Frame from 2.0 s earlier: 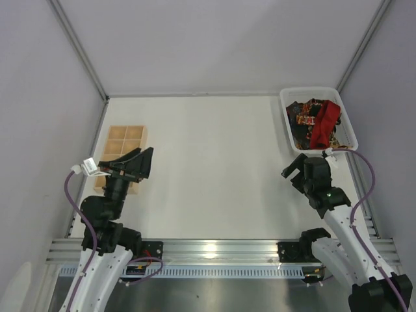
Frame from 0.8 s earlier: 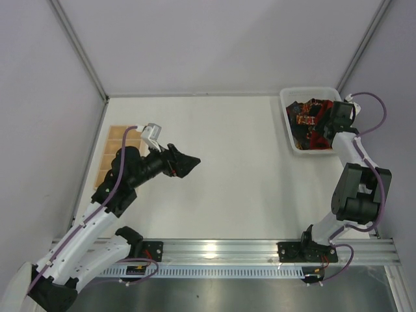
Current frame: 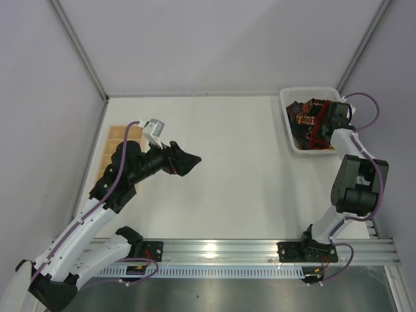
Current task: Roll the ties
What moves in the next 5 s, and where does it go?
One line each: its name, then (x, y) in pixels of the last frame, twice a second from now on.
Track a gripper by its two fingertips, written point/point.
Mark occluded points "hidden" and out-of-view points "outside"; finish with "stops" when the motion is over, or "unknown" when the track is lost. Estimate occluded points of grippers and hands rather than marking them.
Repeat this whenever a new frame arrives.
red tie: (320, 126) (296, 104) (257, 149) (252, 186) (242, 187) (242, 187) (242, 187) (242, 187) (243, 187) (240, 188) (231, 188)
robot's left gripper: (185, 152)/(200, 157) (172, 143)/(191, 145) (148, 142)/(168, 142) (147, 143)/(168, 143) (164, 149)/(181, 148) (196, 181)/(211, 179) (208, 182)/(222, 175) (212, 177)/(224, 170) (220, 174)/(222, 173) (210, 180)/(210, 180) (191, 183)/(191, 178)
robot's right gripper: (323, 136)/(325, 137) (293, 73)/(295, 74) (282, 130)/(284, 130) (223, 162)/(230, 161) (212, 159)/(230, 157) (247, 188)/(252, 189) (255, 193)/(259, 194) (256, 193)/(262, 194) (256, 191)/(266, 194) (255, 193)/(266, 197) (253, 194)/(263, 198)

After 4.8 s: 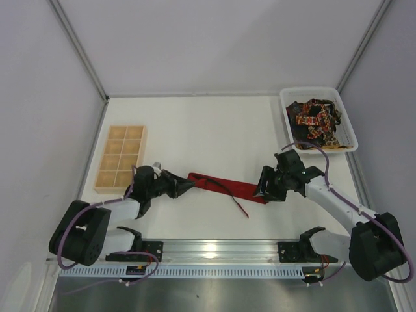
red tie: (232, 189) (228, 187) (237, 186) (239, 185) (239, 185) (241, 186) (242, 186) (242, 186) (242, 187) (240, 186) (246, 188)
robot's left gripper: (195, 182)/(195, 182) (188, 186)/(187, 173) (180, 170)/(193, 163) (189, 192)/(206, 190) (191, 194)/(208, 192) (196, 197)/(213, 193) (201, 196)/(214, 191) (215, 192)/(215, 192) (205, 189)/(205, 189) (201, 190)/(201, 190) (197, 186)/(197, 186)
robot's right gripper: (254, 195)/(265, 199) (246, 193)/(248, 193) (254, 188)/(255, 188) (252, 189)/(268, 193) (242, 215)/(255, 215) (255, 210)/(255, 210) (257, 198)/(257, 198) (264, 188)/(267, 188) (253, 179)/(260, 180) (228, 188)/(232, 189) (241, 181)/(242, 181)

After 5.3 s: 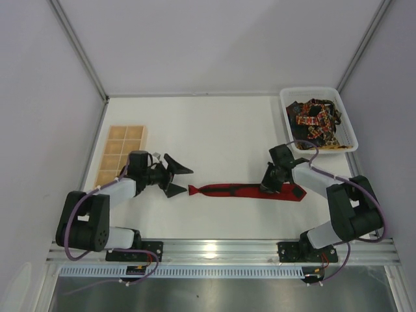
robot's left gripper: (186, 188)/(192, 172) (189, 175)/(198, 169) (199, 182)/(201, 182) (219, 184)/(219, 184) (221, 184)/(221, 184) (220, 185)/(220, 185) (220, 184)/(220, 184) (219, 184)/(219, 184) (217, 185)/(217, 185) (217, 183)/(217, 183) (213, 179)/(213, 179)
robot's right gripper: (260, 190)/(260, 190) (265, 193)/(268, 195) (270, 190)/(277, 193) (286, 191)/(291, 194) (286, 197)/(291, 200) (287, 191)/(292, 195) (285, 183)/(297, 192) (287, 186)/(292, 190) (288, 194)/(288, 194) (290, 200)/(290, 200) (292, 193)/(293, 195)

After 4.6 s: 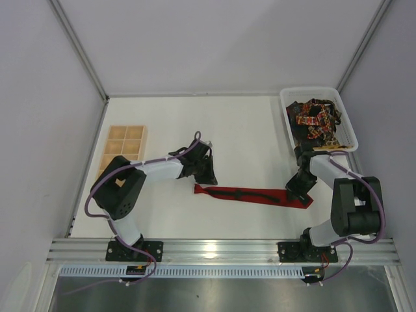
robot's left gripper: (216, 183)/(216, 183) (209, 177)/(213, 177) (191, 188)/(204, 187) (192, 193)/(205, 190) (198, 194)/(206, 191) (199, 195)/(203, 193) (197, 195)/(201, 194) (197, 193)/(200, 192) (197, 193)/(201, 192) (202, 189)/(209, 188) (200, 190)/(209, 187)
robot's right gripper: (290, 200)/(290, 200) (291, 192)/(293, 194) (274, 175)/(289, 180) (235, 181)/(235, 181) (231, 183)/(231, 183) (235, 190)/(235, 190) (230, 192)/(230, 192) (220, 192)/(220, 192) stops

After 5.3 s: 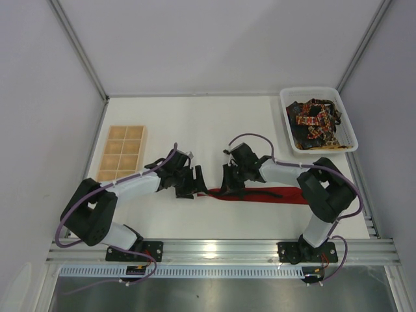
robot's left gripper: (194, 197)/(208, 193) (198, 195)/(210, 190) (200, 193)/(203, 192) (194, 191)/(198, 190) (194, 188)/(198, 188) (200, 183)/(204, 183) (206, 186)/(209, 186) (202, 184)/(206, 184) (201, 185)/(205, 185) (207, 184)/(211, 184) (202, 185)/(206, 186)

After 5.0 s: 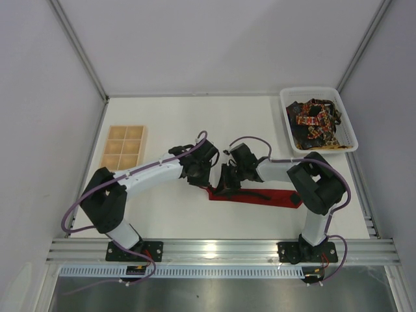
robot's left gripper: (202, 185)/(206, 186) (204, 186)/(208, 187) (207, 187)/(211, 188) (207, 186)/(211, 187) (210, 187)/(214, 189) (210, 189)/(214, 190) (210, 189)/(214, 190) (211, 190)/(215, 191) (214, 192)/(218, 193) (214, 191)/(221, 194) (212, 193)/(221, 196)
robot's right gripper: (216, 193)/(216, 193) (215, 189)/(215, 189) (217, 193)/(217, 193) (214, 192)/(214, 192) (212, 194)/(212, 194) (212, 195)/(212, 195) (216, 195)/(216, 195) (225, 193)/(225, 193) stops

